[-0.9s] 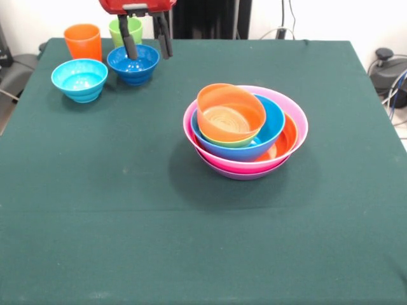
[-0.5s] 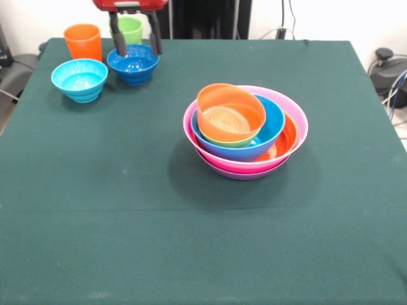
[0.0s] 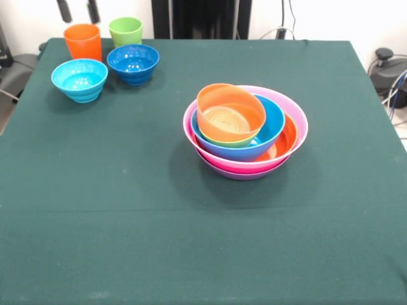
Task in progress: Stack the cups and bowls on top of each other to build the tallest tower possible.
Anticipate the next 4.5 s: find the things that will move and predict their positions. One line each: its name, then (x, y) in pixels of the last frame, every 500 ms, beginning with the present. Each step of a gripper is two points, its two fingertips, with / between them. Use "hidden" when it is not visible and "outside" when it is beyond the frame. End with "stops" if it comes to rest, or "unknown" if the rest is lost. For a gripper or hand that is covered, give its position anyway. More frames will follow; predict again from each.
gripper: (92, 21)/(72, 20) outside outside outside (102, 3)/(76, 3) (116, 16)/(92, 17) (128, 22)/(105, 24) (139, 29)/(117, 33) (134, 31)/(112, 36) (101, 2)/(83, 4)

